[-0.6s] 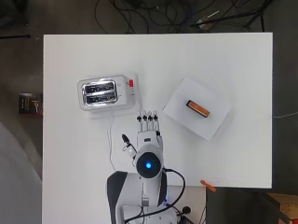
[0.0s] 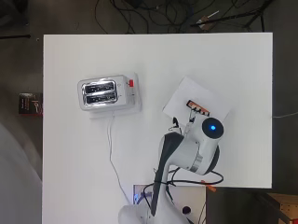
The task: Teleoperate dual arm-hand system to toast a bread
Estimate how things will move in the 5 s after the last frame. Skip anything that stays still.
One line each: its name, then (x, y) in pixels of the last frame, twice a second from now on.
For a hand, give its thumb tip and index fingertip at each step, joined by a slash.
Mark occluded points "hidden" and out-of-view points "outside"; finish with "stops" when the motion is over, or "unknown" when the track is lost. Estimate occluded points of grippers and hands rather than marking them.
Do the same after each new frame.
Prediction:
orange-brown bread slice: (198, 109) (198, 109) (198, 109) (196, 104) (193, 99) (138, 91) (102, 88) (99, 88) stops
five-fingered robot hand: (175, 119)/(193, 108) (184, 116)/(198, 106) (194, 113)/(203, 104) (194, 111)/(201, 101) (193, 108)/(199, 99) (143, 99)/(144, 89) (108, 94)/(107, 84) (93, 98)/(99, 84) (101, 98)/(112, 81) (130, 94)/(140, 79) (137, 92)/(144, 80)

